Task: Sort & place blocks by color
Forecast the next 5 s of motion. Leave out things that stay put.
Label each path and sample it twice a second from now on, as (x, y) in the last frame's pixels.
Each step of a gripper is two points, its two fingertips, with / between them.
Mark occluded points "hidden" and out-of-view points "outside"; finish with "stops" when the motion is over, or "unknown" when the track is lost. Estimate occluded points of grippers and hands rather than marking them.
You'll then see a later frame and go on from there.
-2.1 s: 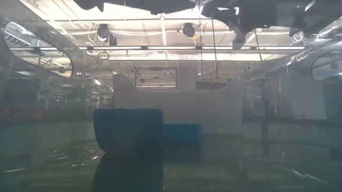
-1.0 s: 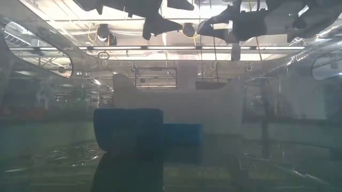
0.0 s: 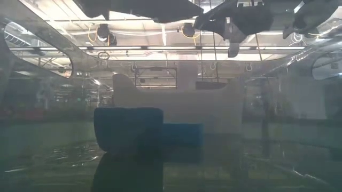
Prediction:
robot's left gripper: (193, 15)/(202, 12) (198, 25)/(210, 12) (197, 29)/(209, 15) (201, 23)/(207, 14) (202, 22)/(208, 12) (205, 13)/(211, 1) (206, 8)/outside outside outside outside (174, 0)/outside
robot's right gripper: (199, 20)/(199, 24) (199, 19)/(199, 23) (199, 16)/(199, 20) (199, 16)/(199, 20) (200, 11)/(198, 26) (200, 14)/(199, 34) outside/(207, 17) outside outside outside outside

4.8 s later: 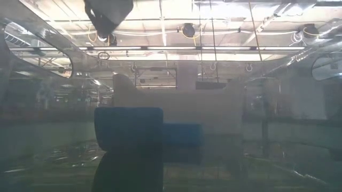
blue half-cylinder block: (129, 131) (124, 131) (119, 132) stops
robot's left gripper: outside (173, 5)/outside outside outside outside outside outside outside outside outside outside

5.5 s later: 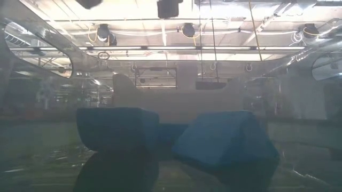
robot's left gripper: outside outside (198, 2)/outside outside outside outside outside outside outside outside outside
robot's right gripper: outside outside outside outside outside outside outside outside (242, 14)/(243, 33) outside outside

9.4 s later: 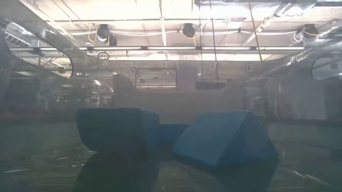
robot's left gripper: outside outside outside outside outside outside (13, 12)/outside (37, 22)/outside (69, 31)/(85, 12) (149, 7)/outside outside
robot's right gripper: outside outside outside outside outside outside outside outside outside (282, 4)/(276, 14) outside

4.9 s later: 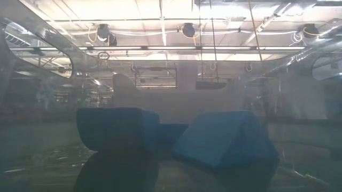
robot's right gripper: outside outside outside outside outside outside outside/(244, 20) (260, 18)/(253, 41) (268, 48)/(263, 68) (269, 55)/(265, 75) (270, 55)/(265, 75)

